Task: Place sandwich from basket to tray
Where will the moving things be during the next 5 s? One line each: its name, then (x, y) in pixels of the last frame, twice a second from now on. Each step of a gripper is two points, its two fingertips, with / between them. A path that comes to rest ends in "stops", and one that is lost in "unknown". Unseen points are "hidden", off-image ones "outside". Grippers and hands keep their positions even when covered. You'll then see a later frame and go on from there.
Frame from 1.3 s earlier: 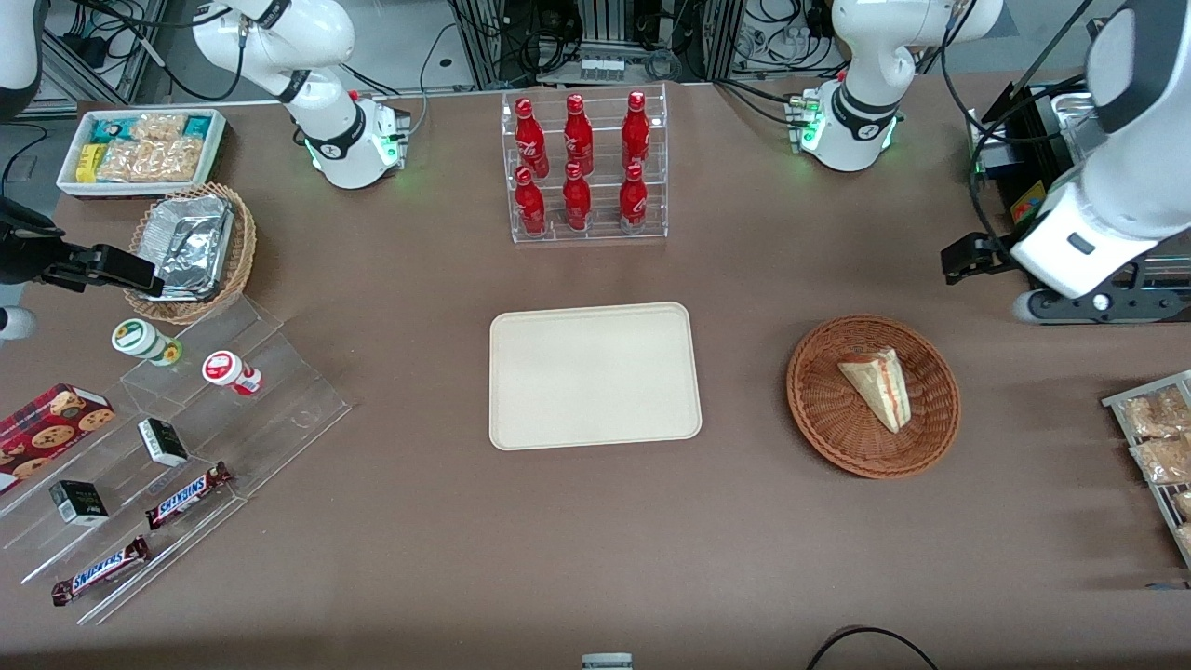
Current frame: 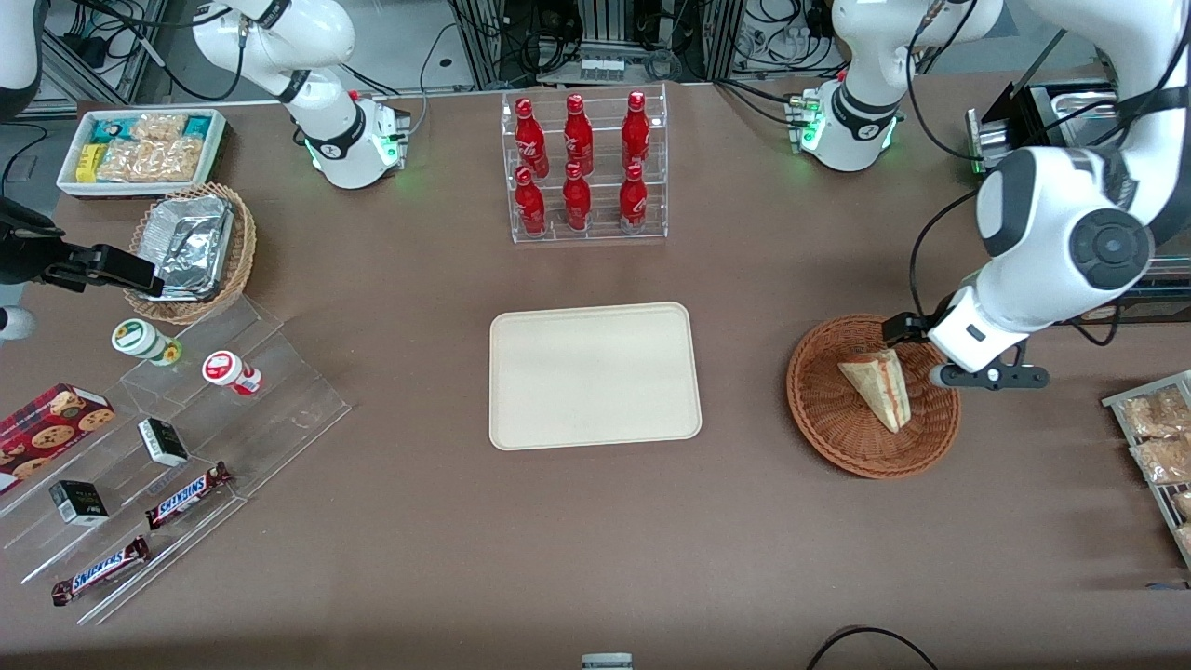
wrapped triangular sandwich: (878, 385) (878, 385) (878, 385) (878, 385) (879, 385) (888, 381) (831, 385) (724, 387) (654, 379) (609, 376) (593, 376)
gripper: (892, 341)/(952, 342) (884, 358)/(938, 349) (878, 373)/(922, 347) (866, 384)/(907, 359) (864, 382)/(890, 365) (882, 368)/(895, 361) (833, 369)/(842, 367) (723, 364)/(732, 364) (641, 356)/(649, 356) (597, 356)/(605, 356) (587, 358)/(595, 357)

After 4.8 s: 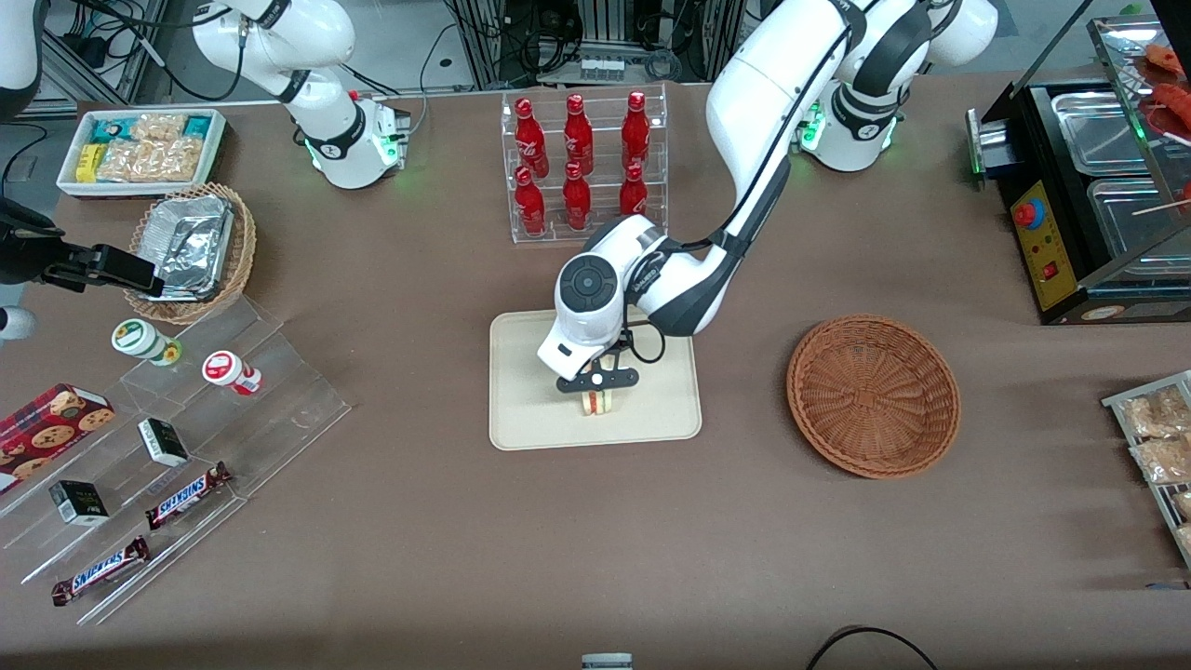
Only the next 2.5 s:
gripper: (591, 357)/(599, 356) (584, 360)/(596, 358) (564, 365)/(608, 357) (559, 357)/(611, 350) (566, 356)/(619, 348) (625, 359)/(684, 350)

